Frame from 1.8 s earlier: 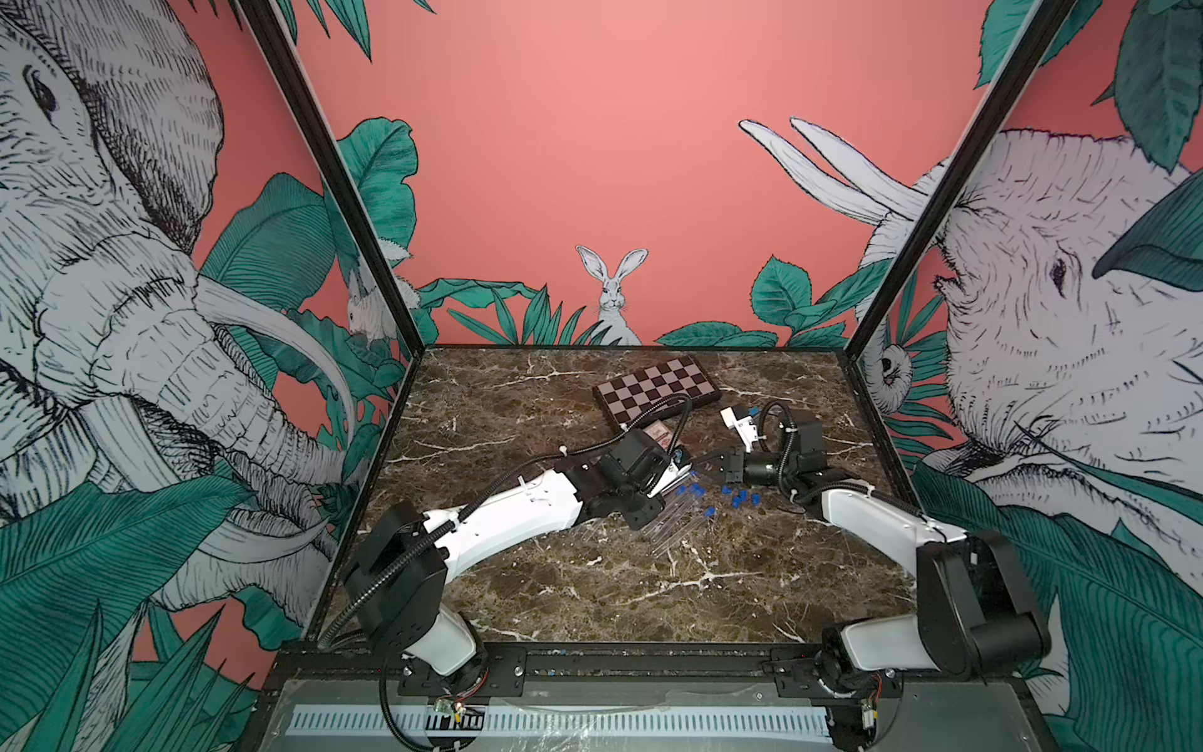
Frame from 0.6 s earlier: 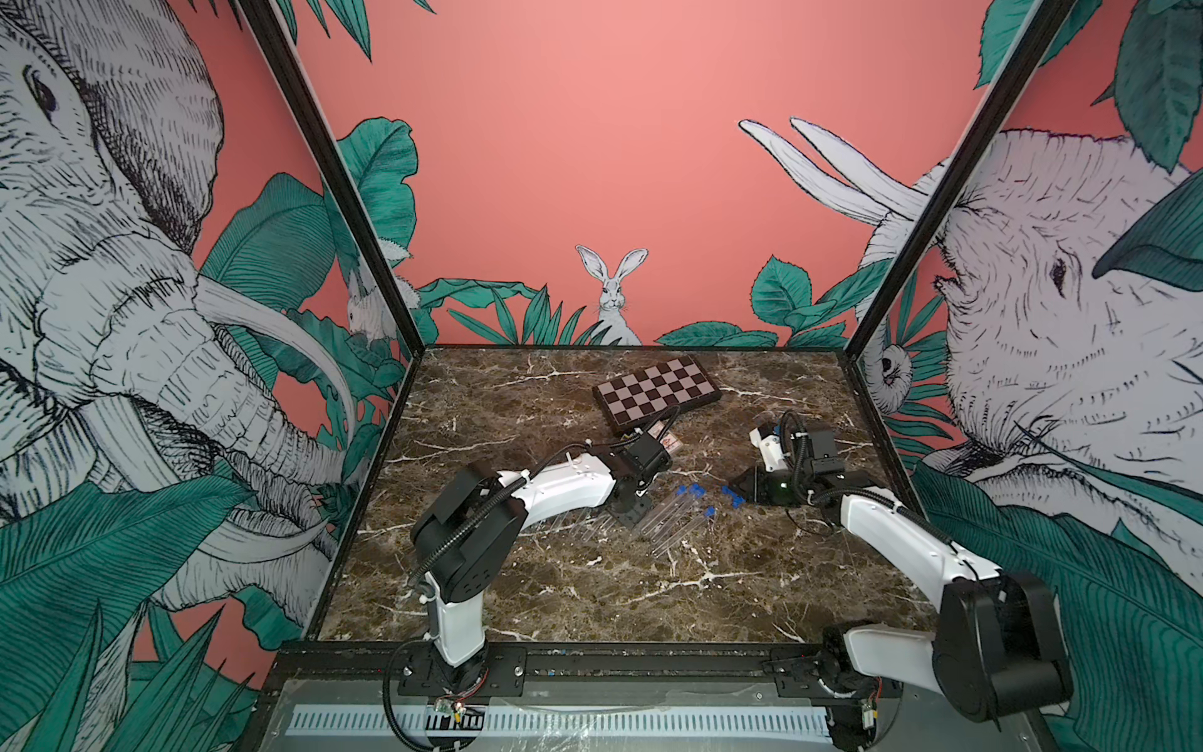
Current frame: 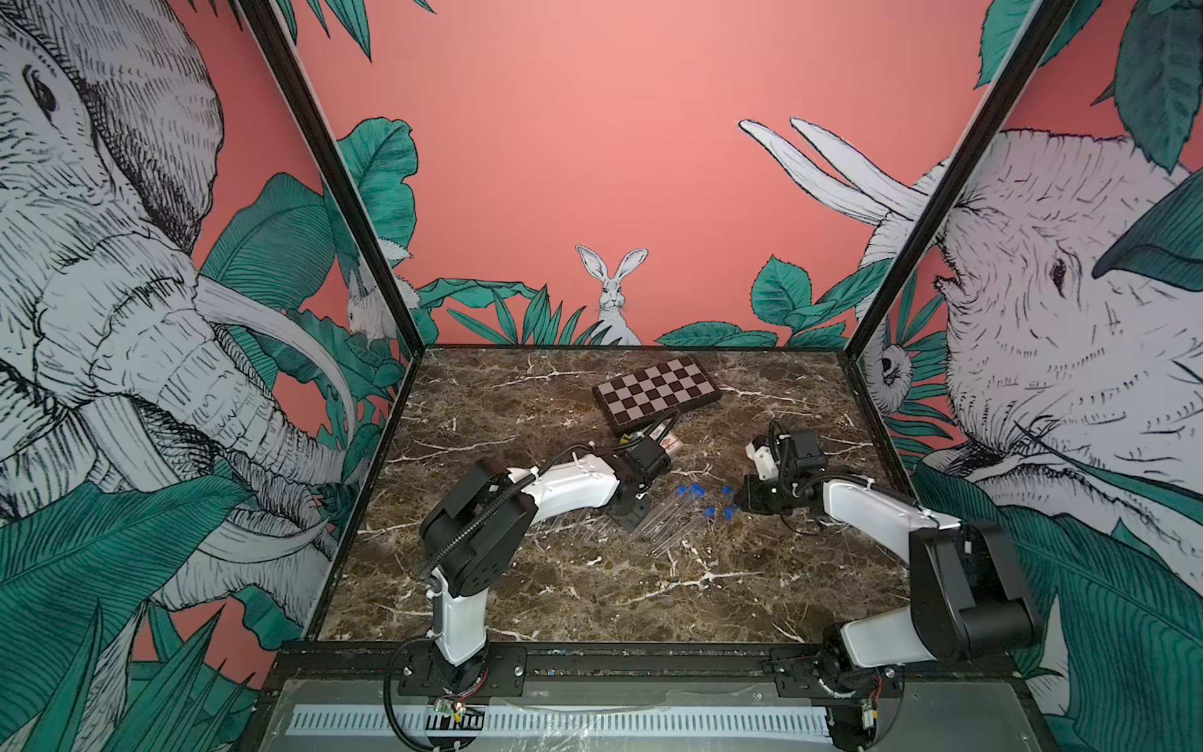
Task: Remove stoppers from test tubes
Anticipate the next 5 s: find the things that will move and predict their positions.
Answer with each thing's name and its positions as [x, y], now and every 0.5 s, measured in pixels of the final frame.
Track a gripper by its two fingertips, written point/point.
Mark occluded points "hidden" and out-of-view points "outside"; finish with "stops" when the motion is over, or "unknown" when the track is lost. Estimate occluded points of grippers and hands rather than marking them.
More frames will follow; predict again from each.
left gripper: [649, 498]/[639, 493] [659, 492]/[648, 485] [670, 486]/[658, 478] [679, 483]/[666, 474] [683, 491]/[670, 482] [683, 491]/[671, 484] [679, 490]/[671, 485] [679, 488]/[671, 483] [679, 486]/[671, 481] [677, 479]/[669, 473] [678, 471]/[670, 465]
right gripper: [733, 498]/[735, 506] [728, 492]/[730, 501] [724, 486]/[724, 496] [719, 482]/[719, 493] [714, 485]/[714, 496] [714, 485]/[714, 496] [714, 485]/[714, 496] [714, 484]/[714, 496] [713, 484]/[713, 495] [704, 481]/[704, 492] [681, 487]/[683, 498]

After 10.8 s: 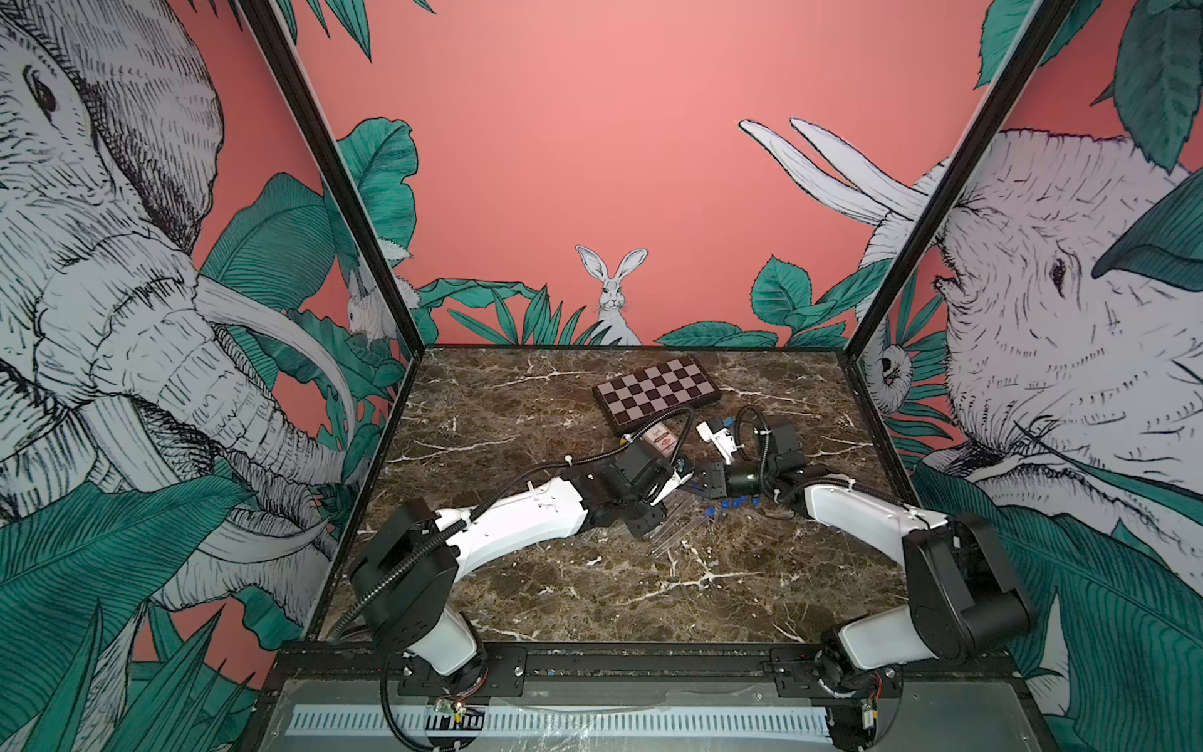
clear test tube: [664, 491] [657, 494] [651, 498] [645, 504] [641, 514] stops
blue stopper: [694, 483] [702, 487] [711, 492] [720, 497] [728, 503] [731, 509] stops
left gripper: [690, 478]/[682, 472] [680, 482]/[671, 476] [670, 486]/[661, 481] [663, 493]/[653, 488] [662, 502]/[652, 496] [664, 502]/[652, 494] [669, 493]/[656, 484] [676, 488]/[662, 478] [685, 487]/[672, 478] [691, 489]/[679, 480] [693, 492]/[682, 484]
right gripper: [690, 479]/[690, 487] [699, 484]/[699, 491] [709, 488]/[709, 494] [719, 493]/[719, 499] [728, 499]/[728, 505] [731, 505]/[731, 510] [729, 503]/[730, 511] [727, 500]/[729, 510] stops

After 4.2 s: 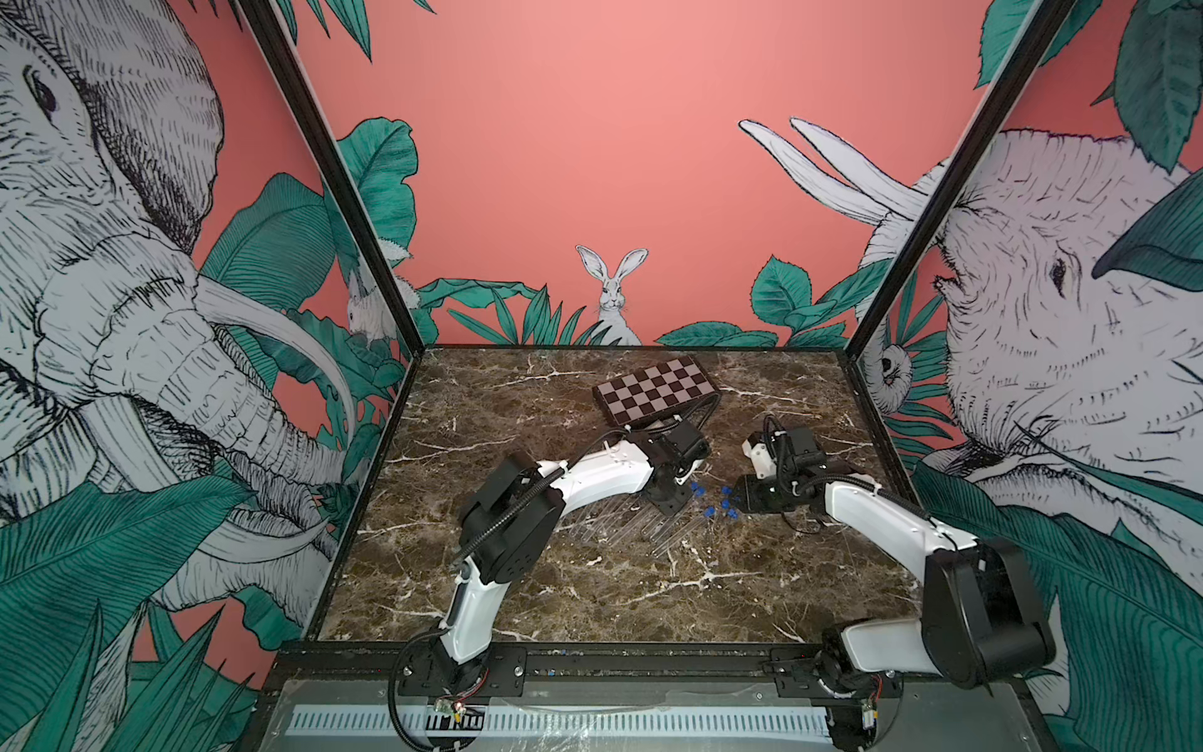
right gripper: [727, 493]/[729, 504] [725, 494]/[727, 505] [724, 494]/[726, 506] [724, 494]/[726, 506] [722, 494]/[724, 506] [705, 490]/[707, 501] [694, 489]/[696, 500] stops

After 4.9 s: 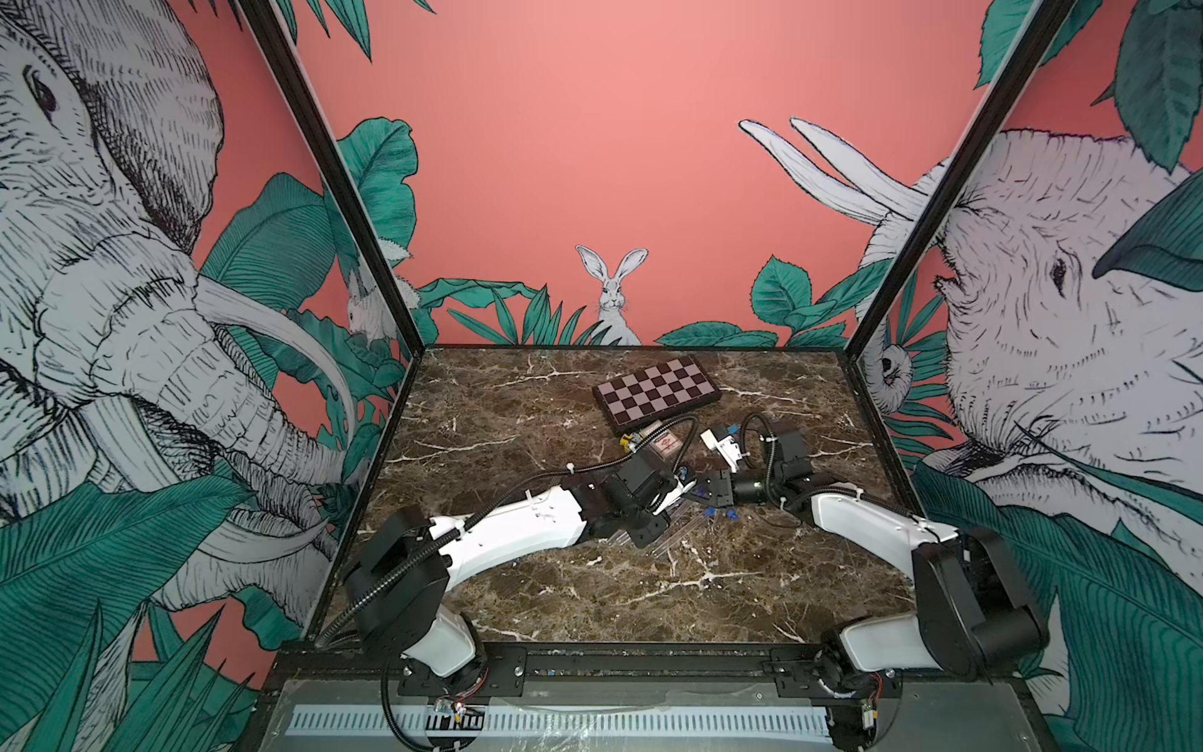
clear test tube: [667, 498] [667, 500] [666, 500] [664, 499] [659, 499] [653, 500] [652, 506] [647, 517] [639, 526] stops
blue stopper: [690, 489] [690, 490] [690, 491] [690, 489] [691, 487] [693, 484] [713, 498] [730, 512] stops
left gripper: [694, 485]/[686, 479] [694, 486]/[686, 481] [692, 488]/[685, 483] [690, 488]/[683, 482] [684, 487]/[677, 481] [676, 487]/[668, 481] [676, 492]/[668, 486] [673, 501]/[666, 495] [669, 509]/[661, 503] stops
right gripper: [686, 487]/[688, 496] [686, 488]/[687, 496] [686, 489]/[686, 495] [686, 488]/[686, 493] [688, 484]/[688, 490] [691, 480]/[691, 487] [713, 496]/[713, 502] [730, 510]/[730, 516] stops

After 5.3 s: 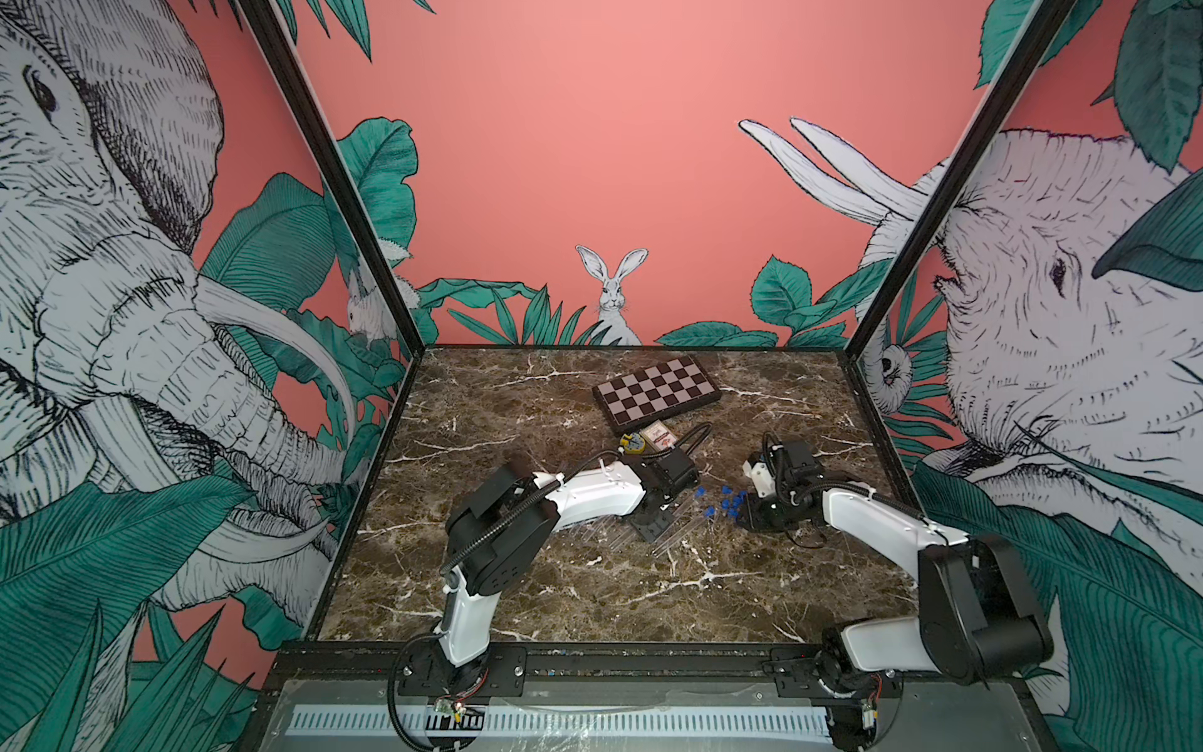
clear test tube with blue stopper: [677, 515] [677, 515] [677, 515] [677, 515] [677, 515] [677, 515] [677, 515] [678, 509] [682, 484] [673, 489] [673, 491]
left gripper: [669, 513]/[658, 504] [683, 496]/[671, 487] [697, 486]/[684, 476] [707, 489]/[694, 480] [710, 494]/[697, 485] [710, 498]/[698, 489] [709, 500]/[700, 493] [708, 494]/[700, 488] [700, 472]/[693, 466] [690, 478]/[682, 473] [690, 481]/[682, 476]
right gripper: [733, 515]/[735, 525] [727, 505]/[729, 515] [723, 495]/[725, 506] [730, 485]/[732, 496] [744, 476]/[746, 487] [747, 478]/[749, 489] [748, 481]/[750, 493] [746, 480]/[748, 491] [730, 475]/[732, 486] [702, 469]/[703, 481] [695, 466]/[697, 478]

